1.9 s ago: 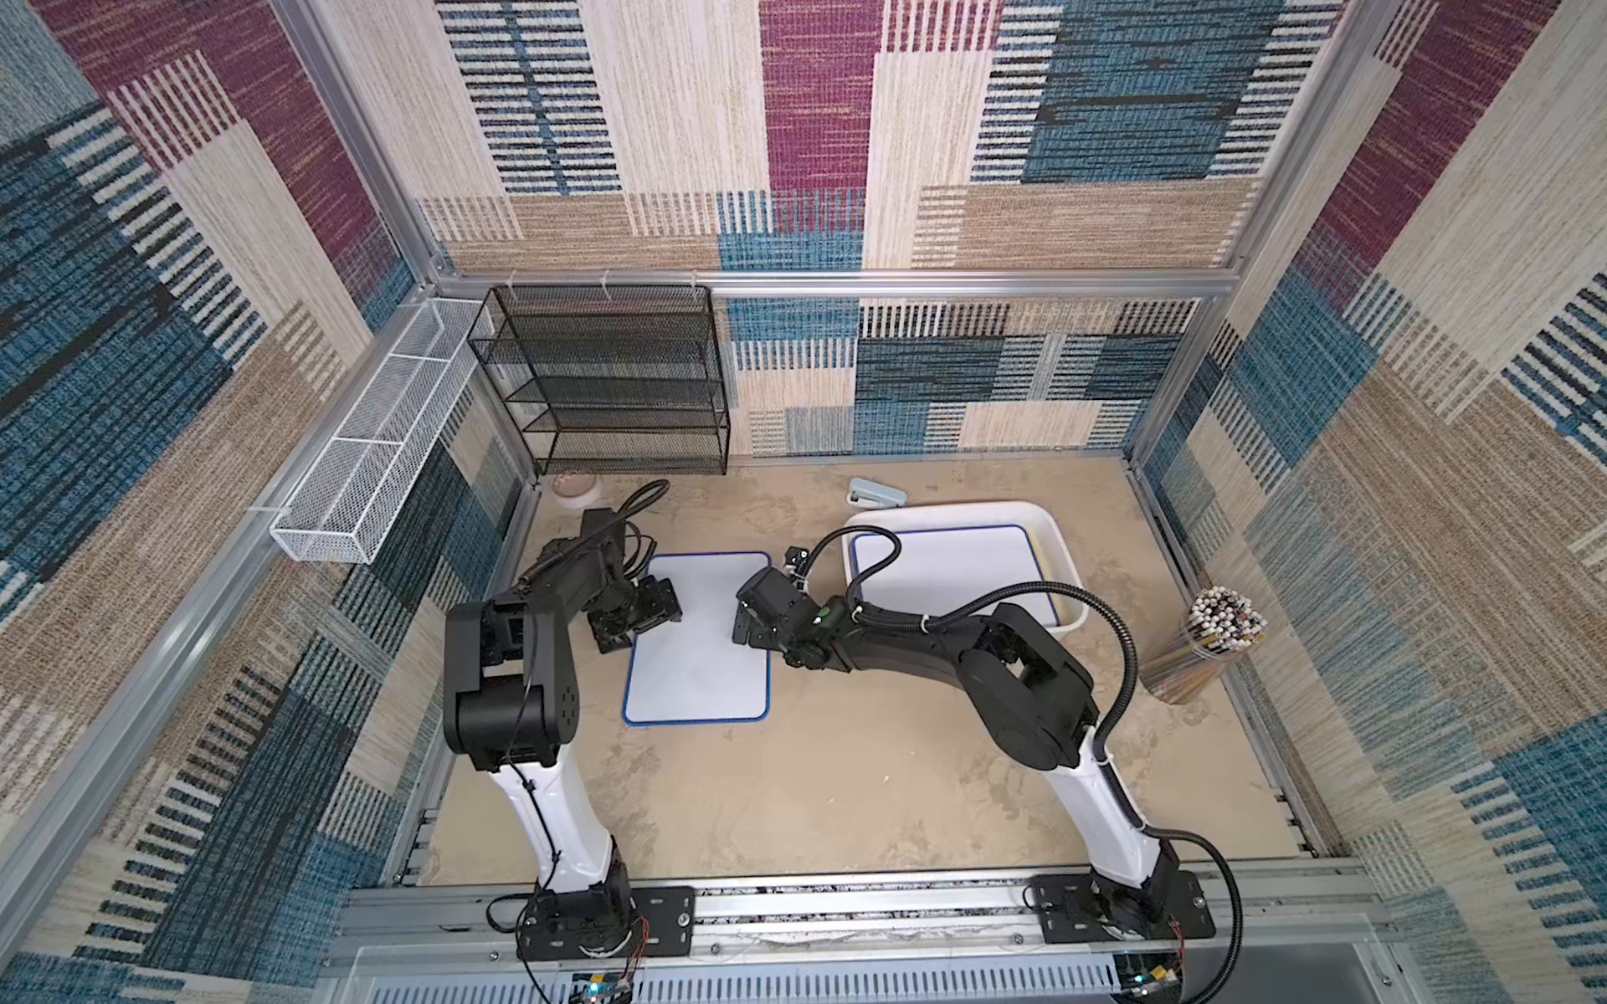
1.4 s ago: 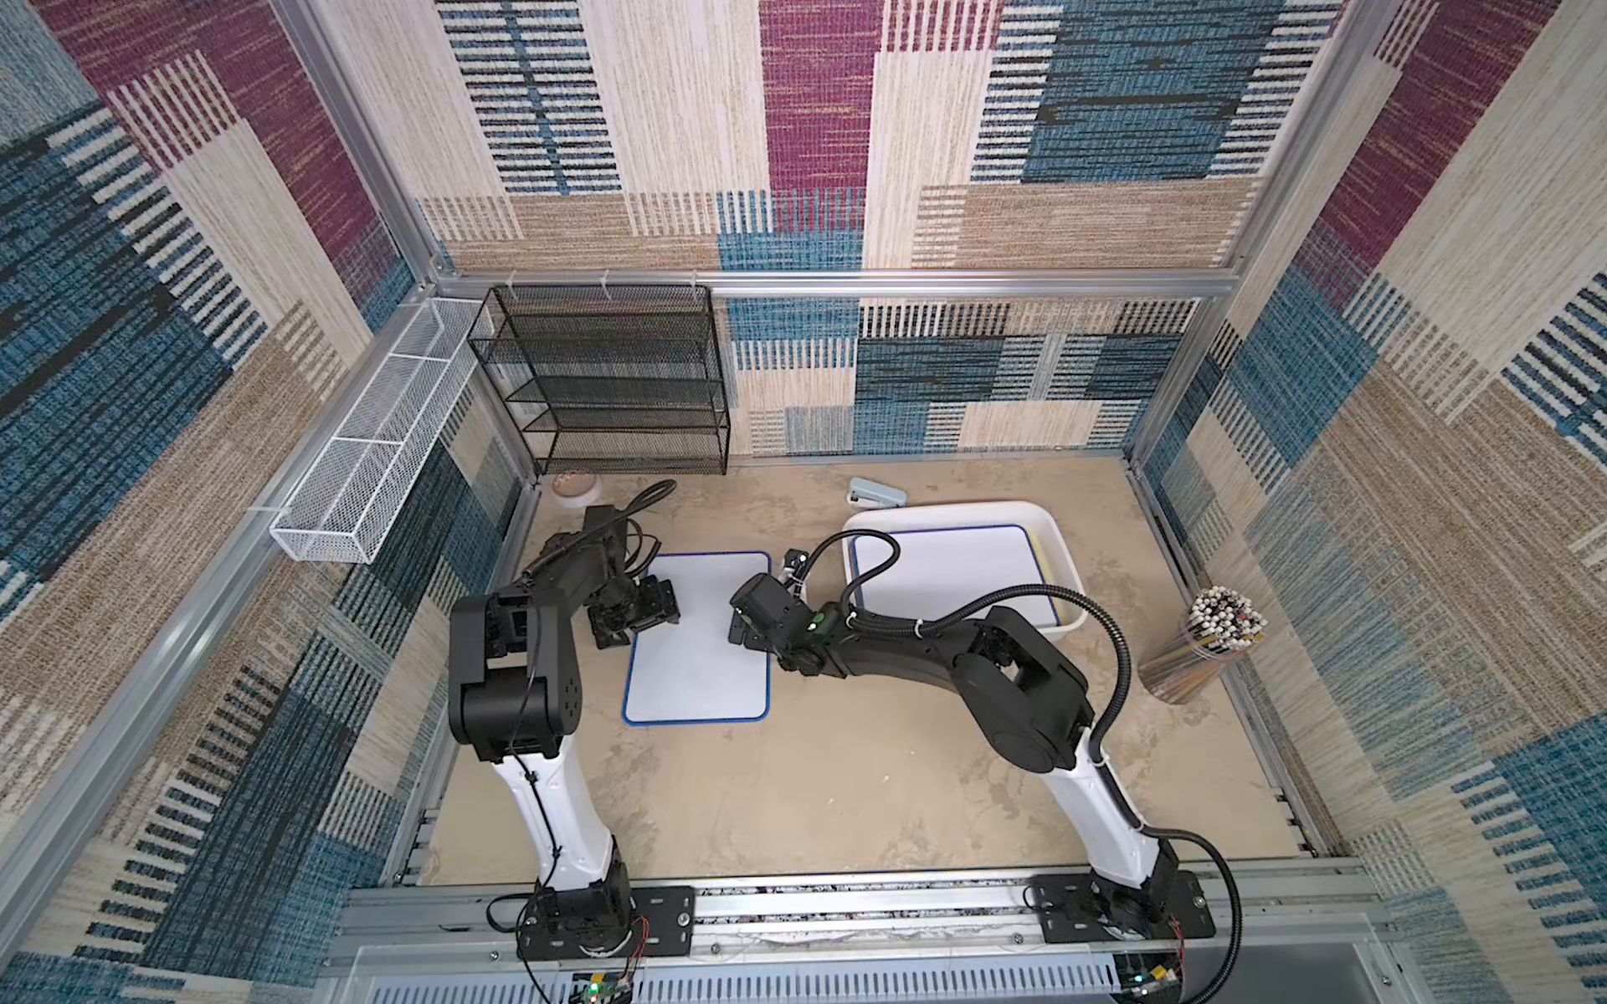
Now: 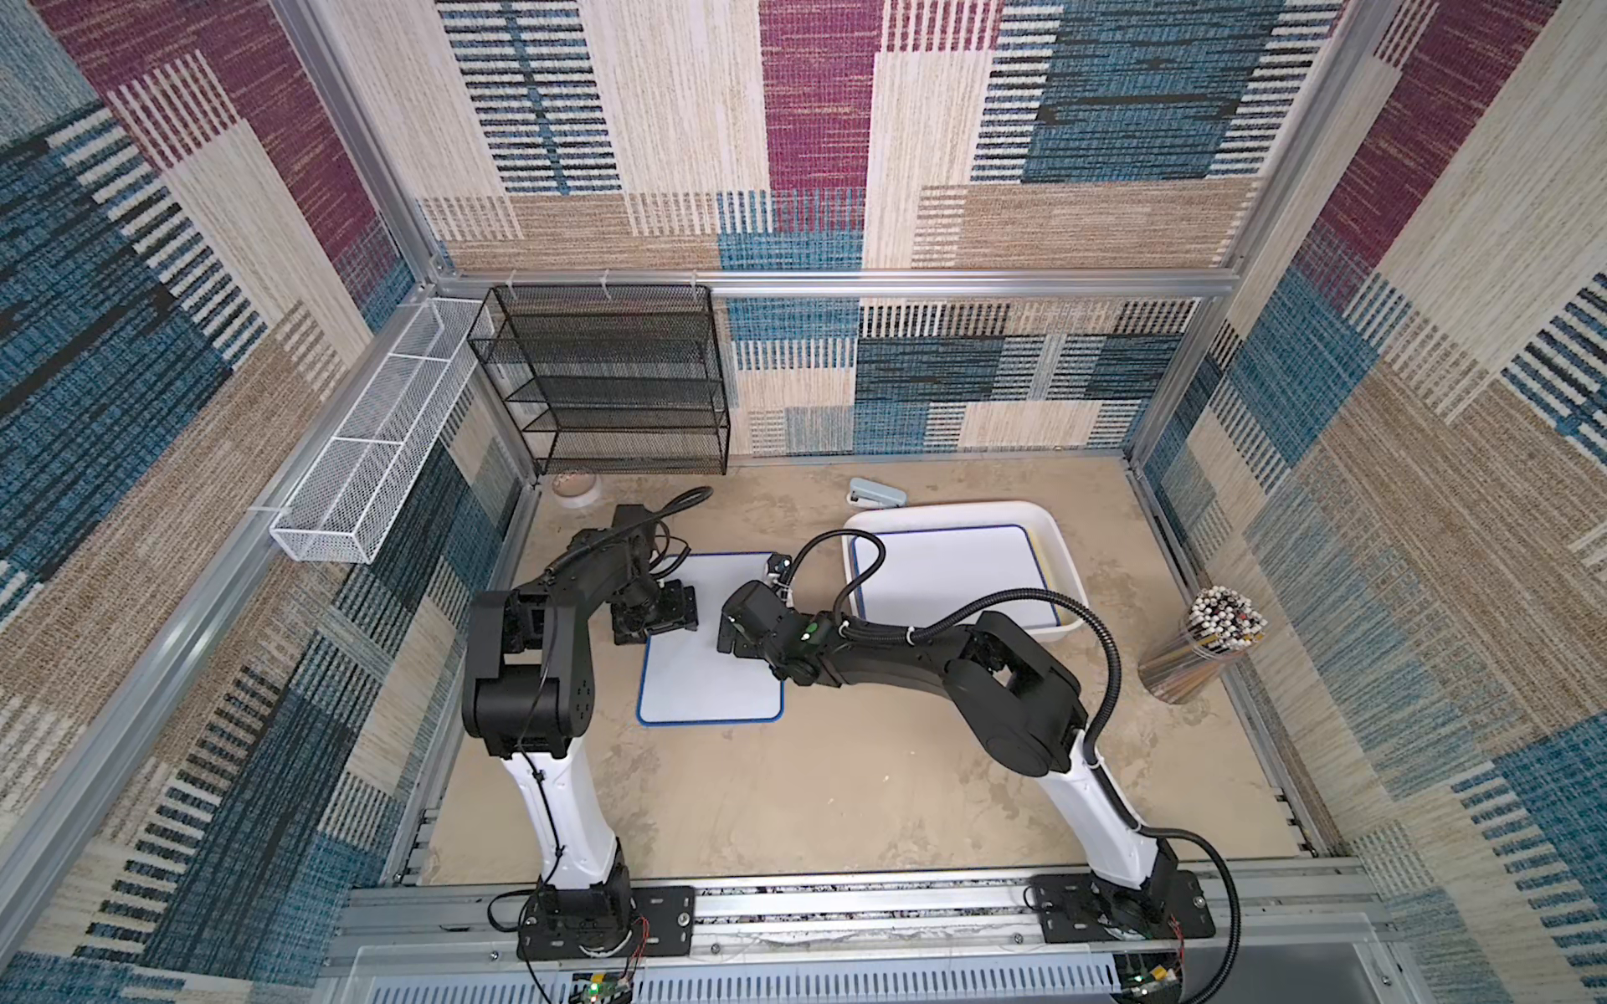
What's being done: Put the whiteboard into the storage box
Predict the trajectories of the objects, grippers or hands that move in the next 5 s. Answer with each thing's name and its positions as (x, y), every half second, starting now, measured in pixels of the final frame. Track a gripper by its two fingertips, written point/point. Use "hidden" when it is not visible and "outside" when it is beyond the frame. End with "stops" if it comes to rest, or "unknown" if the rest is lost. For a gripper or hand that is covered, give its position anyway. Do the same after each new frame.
right gripper: (726, 627)/(721, 653) (722, 632)/(719, 655) (729, 619)/(725, 651) (739, 616)/(756, 659) (746, 625)/(799, 678) (744, 615)/(799, 667) (739, 602)/(768, 639) (744, 598)/(750, 626) (752, 603)/(752, 636) (743, 605)/(742, 640) (734, 607)/(732, 644)

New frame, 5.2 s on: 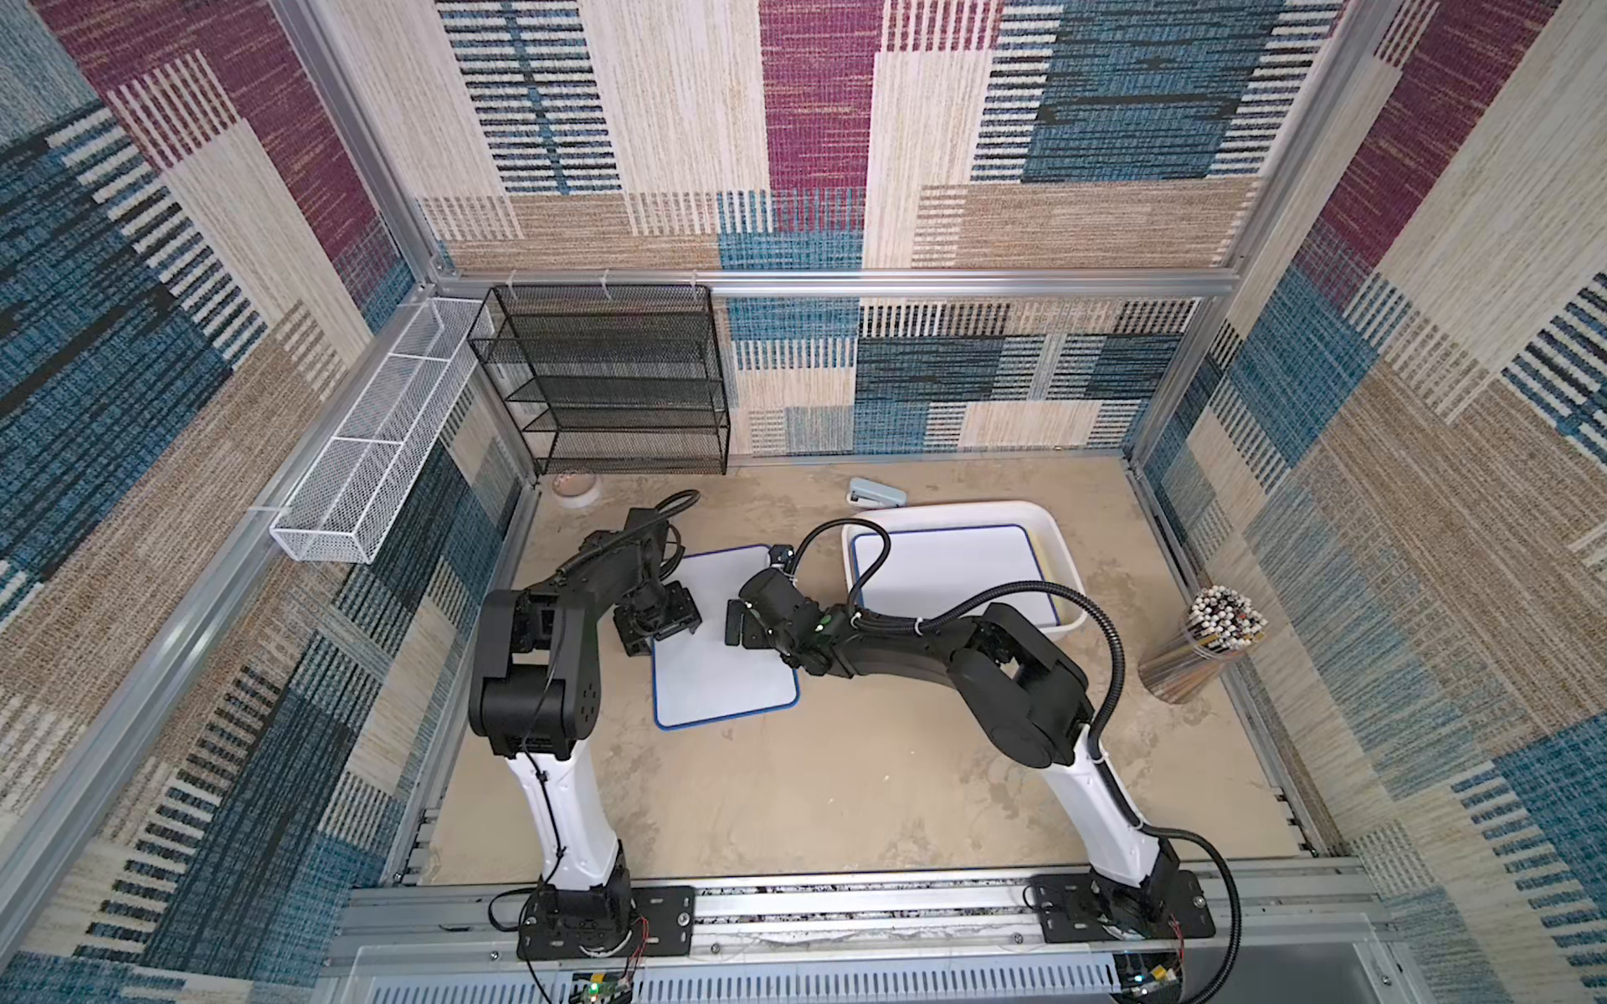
blue-framed whiteboard: (721, 635) (721, 635) (721, 638) (741, 602) stops
left gripper: (698, 622)/(645, 653) (698, 622)/(645, 653) (698, 620)/(648, 653) (711, 572)/(670, 610) stops
right gripper: (731, 607)/(728, 645) (738, 597)/(763, 622) (748, 592)/(803, 638) (768, 577)/(821, 625) (767, 574)/(813, 614) (770, 578)/(814, 615) (781, 592)/(826, 633) (786, 600)/(824, 643) (796, 607)/(826, 640) (807, 611)/(830, 638) (811, 611)/(831, 636)

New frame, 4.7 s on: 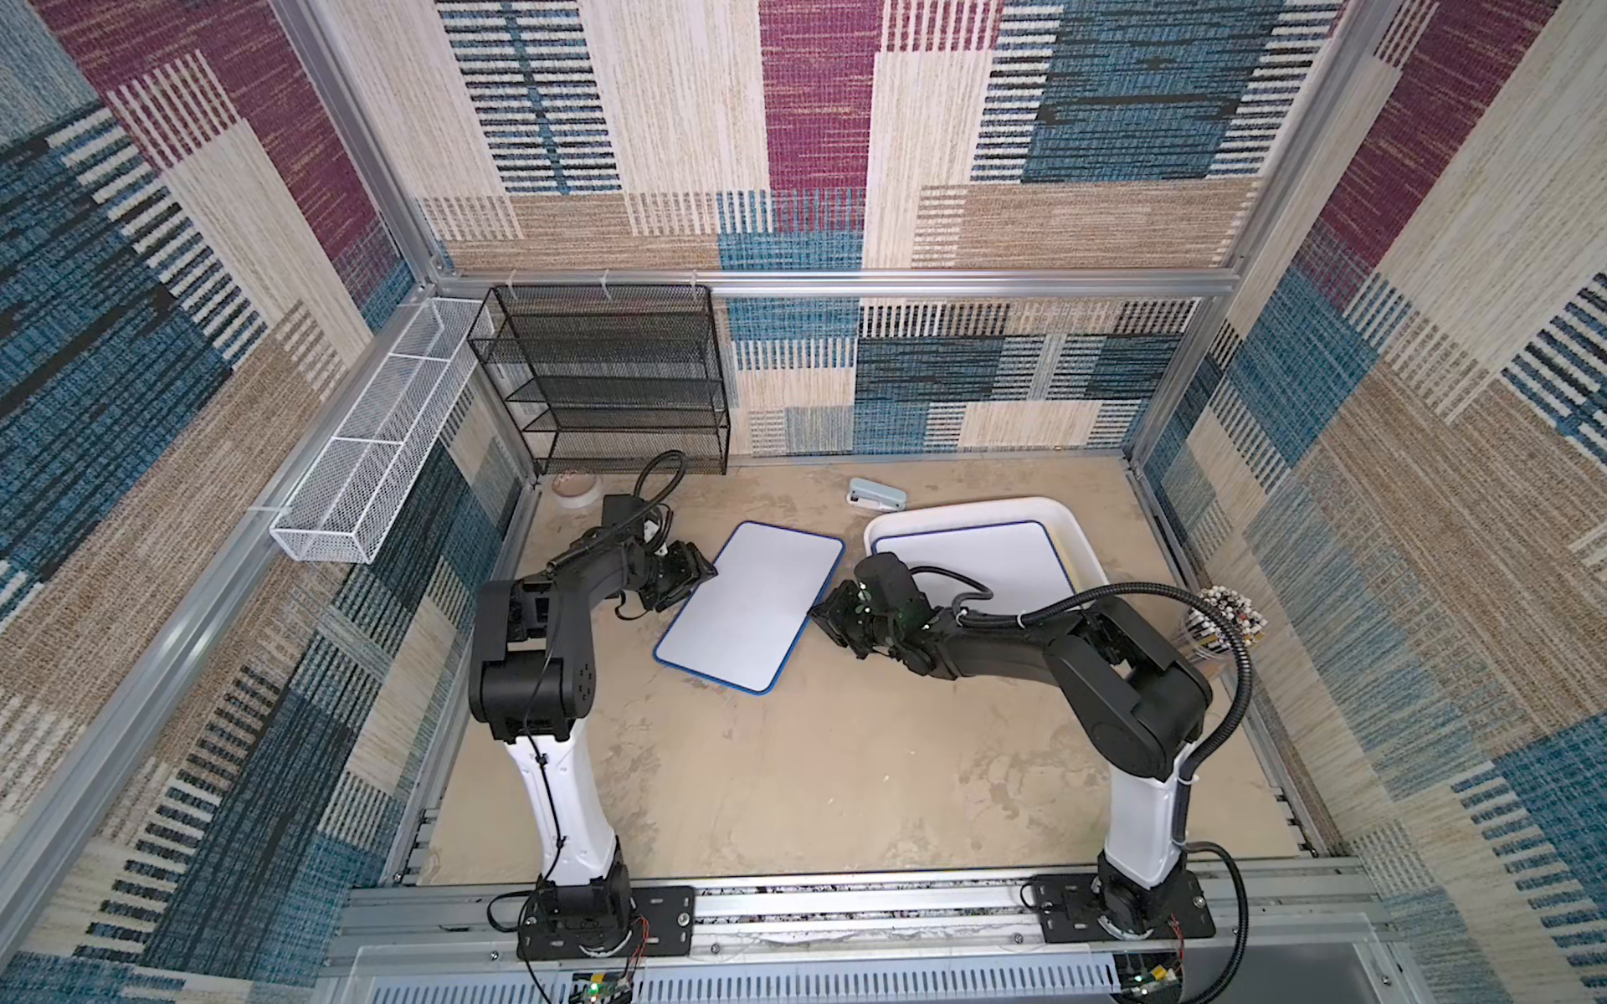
left gripper: (718, 572)/(675, 605) (718, 572)/(675, 605) (706, 585)/(665, 617) (705, 593)/(664, 627) (713, 599)/(670, 635) (720, 605)/(676, 642) (726, 606)/(681, 645) (728, 604)/(684, 644) (728, 602)/(687, 642) (730, 601)/(693, 639) (736, 595)/(704, 633)
right gripper: (811, 612)/(831, 638) (811, 610)/(831, 635) (808, 621)/(822, 644) (800, 624)/(809, 647) (789, 622)/(793, 646) (778, 621)/(777, 645) (761, 623)/(762, 645) (763, 615)/(773, 636) (777, 601)/(803, 629) (780, 594)/(831, 644) (777, 590)/(827, 636)

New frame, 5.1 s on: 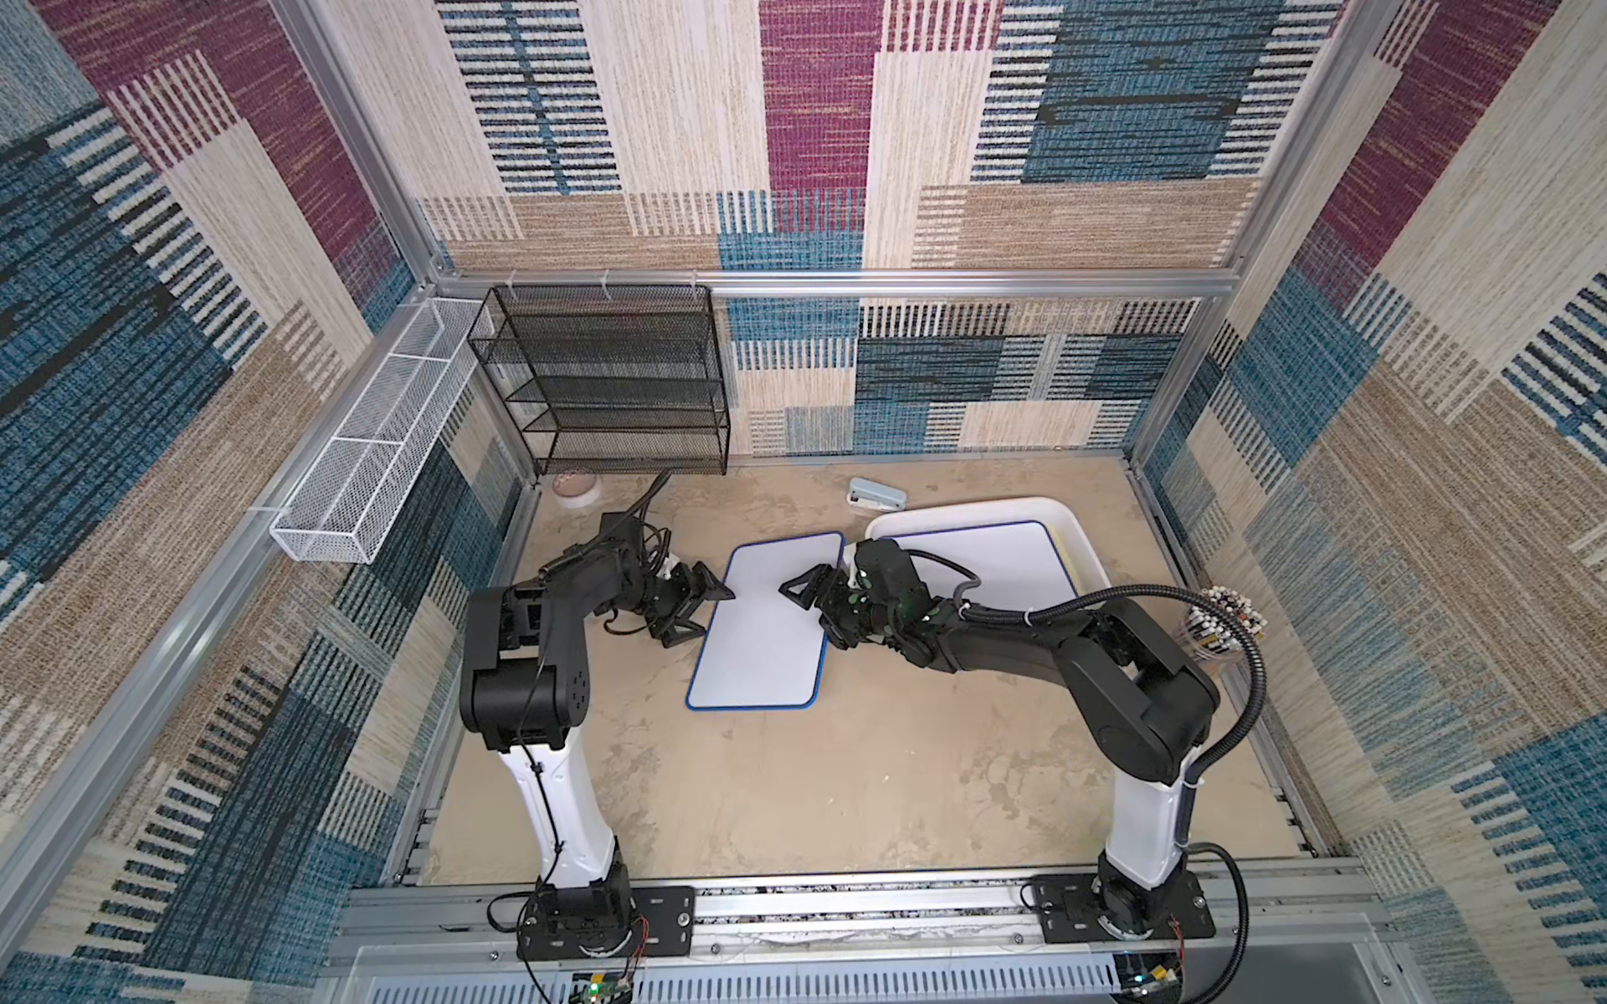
blue-framed whiteboard: (768, 620) (763, 617) (766, 613) (803, 579) (841, 545) (897, 551) (952, 557) (994, 565) (984, 572) stops
left gripper: (736, 595)/(706, 633) (736, 595)/(706, 633) (731, 601)/(701, 638) (731, 576)/(708, 606) (731, 552)/(716, 575) (765, 568)/(751, 590) (799, 584)/(787, 605) (828, 597)/(818, 617) (826, 596)/(817, 616) (820, 593)/(813, 614) (790, 587)/(785, 612)
right gripper: (778, 590)/(826, 635) (796, 600)/(829, 635) (798, 603)/(828, 631) (836, 574)/(857, 603) (874, 545)/(886, 575) (919, 555)/(929, 584) (965, 566)/(973, 593) (997, 578)/(1002, 603) (975, 571)/(990, 610) (960, 565)/(986, 617) (979, 571)/(1001, 616)

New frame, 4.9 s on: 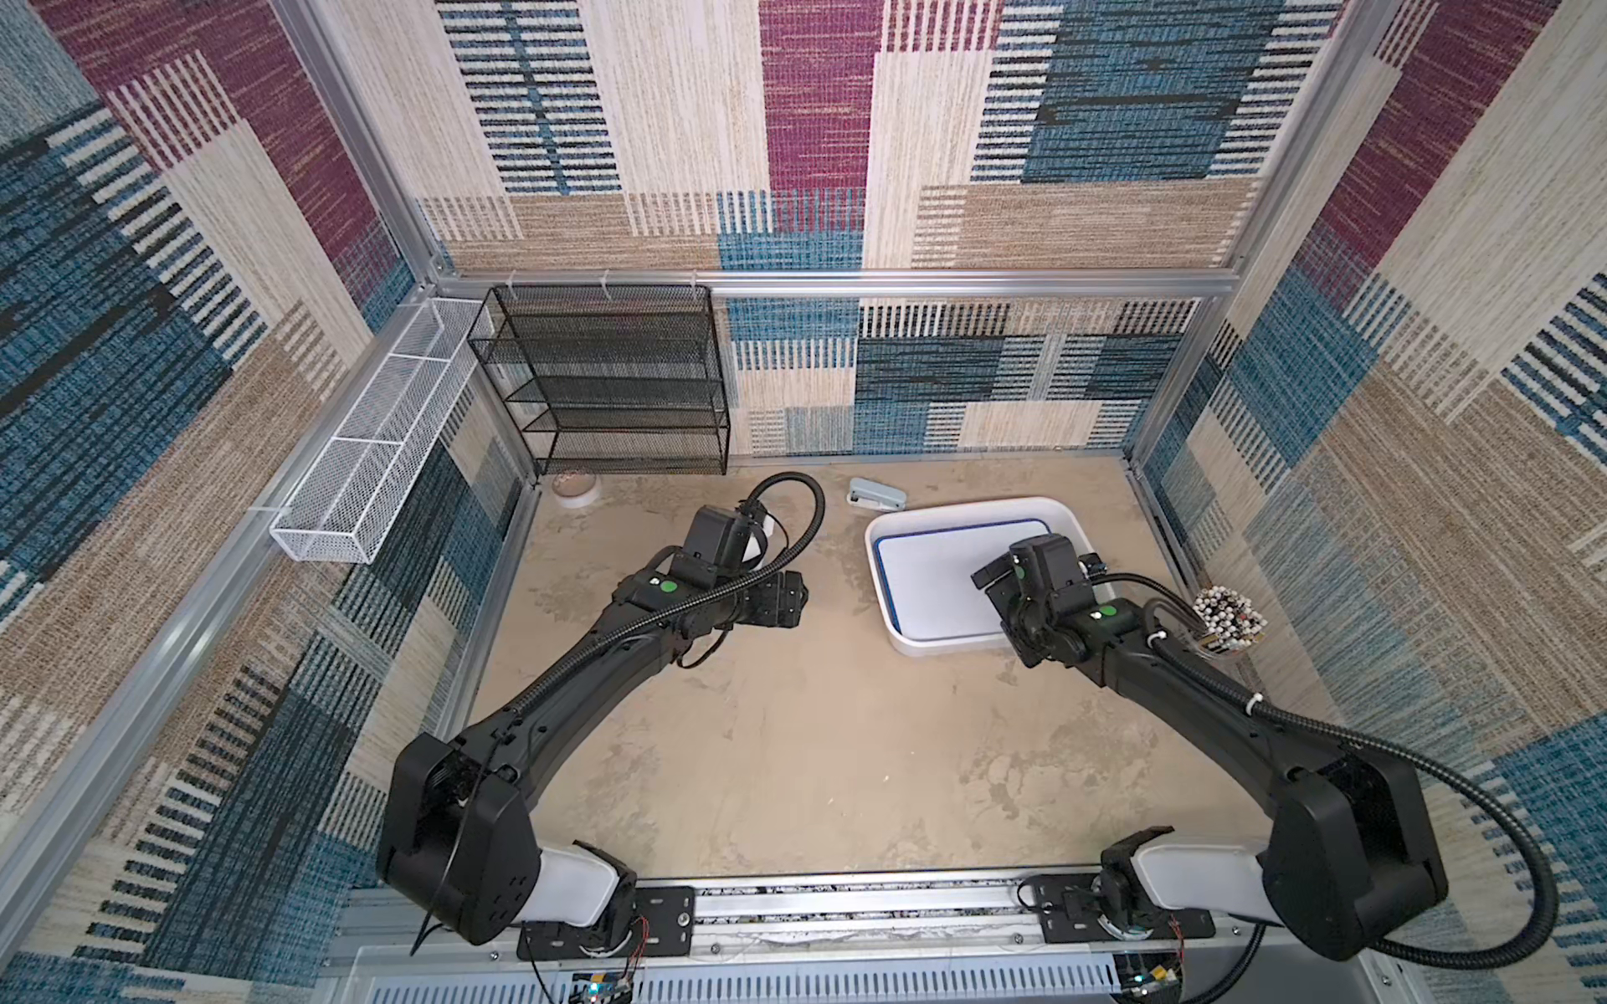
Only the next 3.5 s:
left gripper: (806, 587)/(801, 612) (723, 585)/(722, 610) (661, 597)/(663, 622) (664, 612)/(667, 636) stops
right gripper: (972, 577)/(1004, 625) (1009, 557)/(996, 597) (1041, 580)/(1023, 630) (1052, 586)/(1032, 634) (1051, 577)/(1033, 626) stops

